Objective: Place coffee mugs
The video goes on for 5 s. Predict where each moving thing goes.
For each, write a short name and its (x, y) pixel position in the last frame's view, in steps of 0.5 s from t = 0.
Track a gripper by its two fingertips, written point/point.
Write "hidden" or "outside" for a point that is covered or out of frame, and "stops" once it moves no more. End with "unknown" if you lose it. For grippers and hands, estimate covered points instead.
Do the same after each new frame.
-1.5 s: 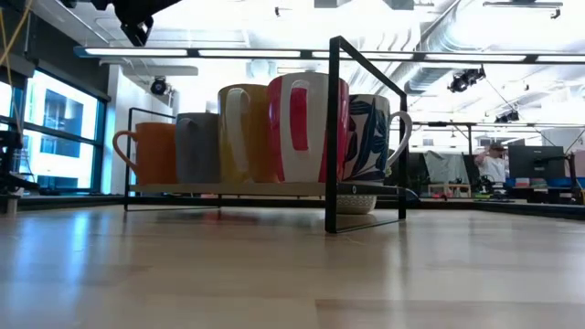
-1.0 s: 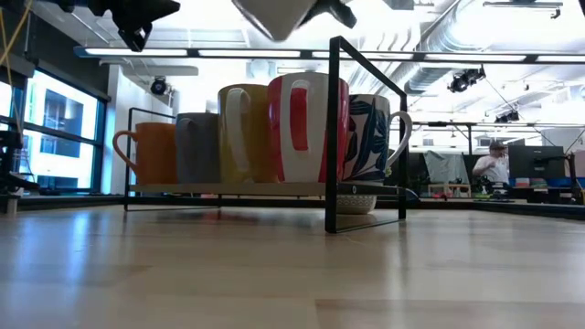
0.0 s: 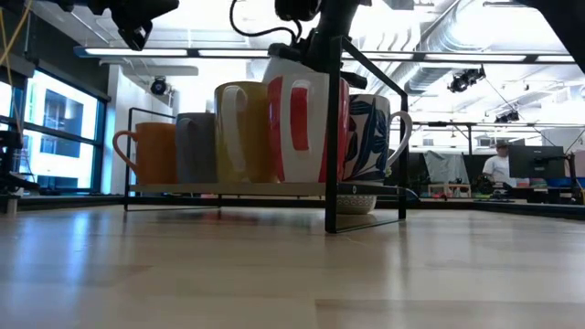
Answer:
robot's right gripper: (304, 115)/(304, 115) (316, 121)/(316, 121) (313, 133)/(313, 133) (316, 144)/(316, 144) (316, 149)/(316, 149) (318, 153)/(318, 153) (323, 157)/(323, 157) (321, 162)/(321, 162) stops

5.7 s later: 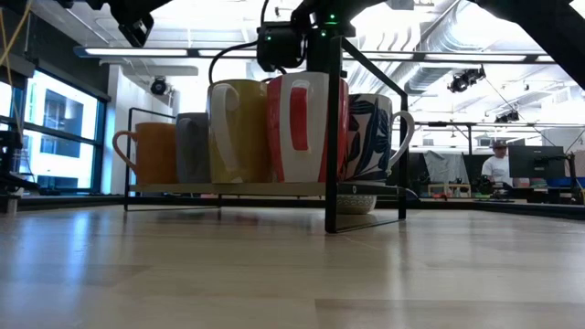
robot's right gripper: (317, 163)/(322, 163) (313, 163)/(325, 163) (306, 139)/(319, 140) (316, 89)/(327, 91) (327, 32)/(334, 36) (421, 36)/(428, 38) (477, 52)/(477, 64) (522, 80)/(508, 98) (576, 33)/(545, 66) outside/(572, 38) outside/(582, 35)

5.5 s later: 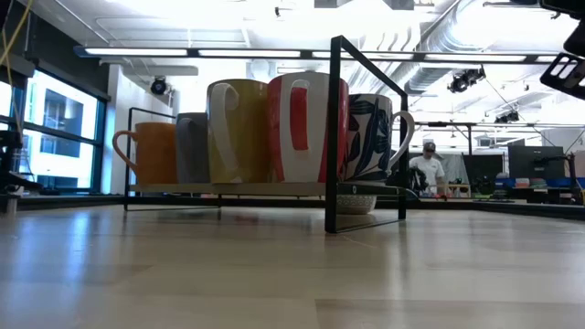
robot's left gripper: outside outside outside outside outside outside (82, 21)/(71, 13) outside outside outside outside
robot's right gripper: outside outside outside outside (583, 28)/(557, 61) (477, 16)/(470, 43) (456, 27)/(452, 51) (458, 29)/(452, 52) (503, 10)/(486, 36) outside outside

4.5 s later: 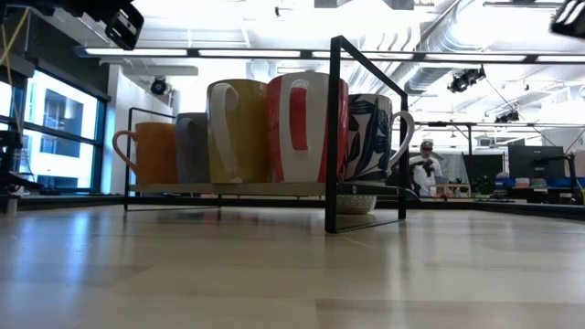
blue and white floral mug: hidden hidden hidden hidden hidden hidden (484, 31) (345, 5) (303, 23) (294, 56) (286, 82)
robot's right gripper: outside outside outside outside outside outside outside outside (306, 35)/(306, 36) (293, 73)/(293, 73) (286, 101)/(287, 101)

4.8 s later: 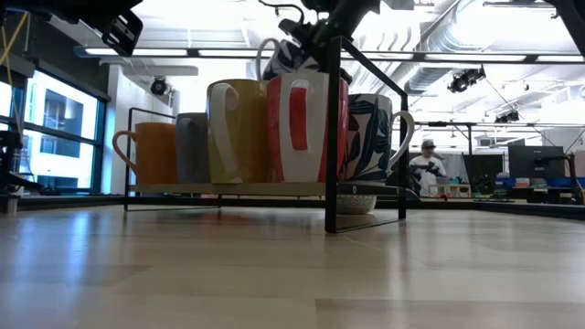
blue and white floral mug: (290, 73) (280, 95) (279, 100) (279, 97) (266, 19) (225, 2) (175, 25) (147, 54) (152, 65) (150, 60) (154, 58)
yellow mug with white handle: (241, 131) (241, 131) (241, 131) (241, 131) (241, 131) (241, 131) (241, 131) (241, 130) (234, 130) (118, 152) (22, 173)
red and white striped mug: (308, 128) (308, 128) (308, 128) (308, 128) (308, 128) (308, 128) (308, 128) (312, 127) (321, 126) (325, 126) (325, 126)
robot's left gripper: outside outside outside outside outside outside (123, 7)/(121, 5) outside outside stops
robot's right gripper: (290, 91)/(290, 91) (279, 115)/(279, 115) (276, 124)/(277, 124) (278, 121)/(278, 122) (270, 37)/(270, 38) (245, 8)/(245, 9) (176, 57)/(177, 58) (164, 90)/(165, 91) (172, 111)/(172, 111) (161, 93)/(161, 94) (168, 100)/(169, 100)

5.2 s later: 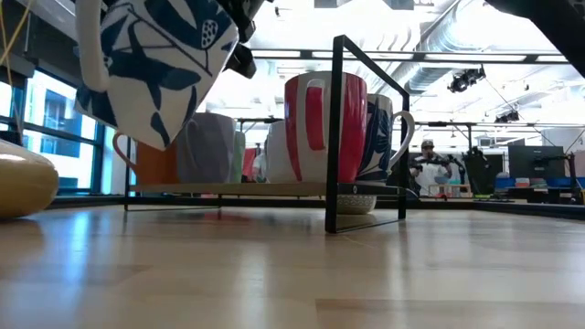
blue and white floral mug: (155, 58) (176, 61) (192, 69) (203, 92) (208, 114) (188, 127) (180, 133) stops
robot's right gripper: (168, 98)/(168, 98) (178, 98)/(178, 99) (196, 100)/(196, 100) (205, 157)/(205, 158) (201, 156)/(201, 156) (184, 144)/(188, 148) outside outside outside outside outside

